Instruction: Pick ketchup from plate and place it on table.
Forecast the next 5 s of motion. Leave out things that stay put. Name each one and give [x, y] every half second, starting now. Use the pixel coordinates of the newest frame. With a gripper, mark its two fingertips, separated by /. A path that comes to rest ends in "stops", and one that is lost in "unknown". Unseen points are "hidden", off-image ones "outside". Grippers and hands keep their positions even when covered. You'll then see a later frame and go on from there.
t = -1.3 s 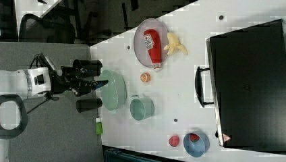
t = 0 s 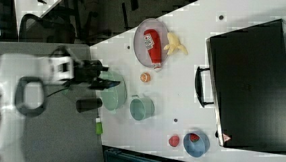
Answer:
red ketchup bottle: [153, 47] [153, 47] [153, 47] [153, 47] [151, 48] [147, 49] [144, 52] [145, 66] [147, 80] [151, 89] [159, 91]
black robot gripper: [120, 83]/[108, 69] [139, 68]/[133, 63] [152, 59]/[147, 58] [158, 54]/[154, 54] [160, 51]/[156, 52] [155, 52]/[152, 52] [152, 57]/[149, 56] [152, 72]/[151, 71] [152, 87]/[153, 85] [150, 97]/[151, 93] [147, 96]/[142, 91]

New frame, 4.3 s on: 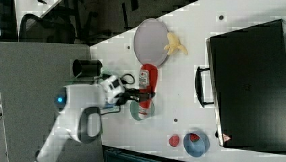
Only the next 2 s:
red ketchup bottle: [147, 88] [156, 91] [165, 93] [173, 95] [174, 95]
black robot gripper: [151, 97]/[155, 94] [148, 96]/[146, 92] [145, 96]/[137, 90] [142, 96]/[128, 88] [111, 102]/[96, 89]

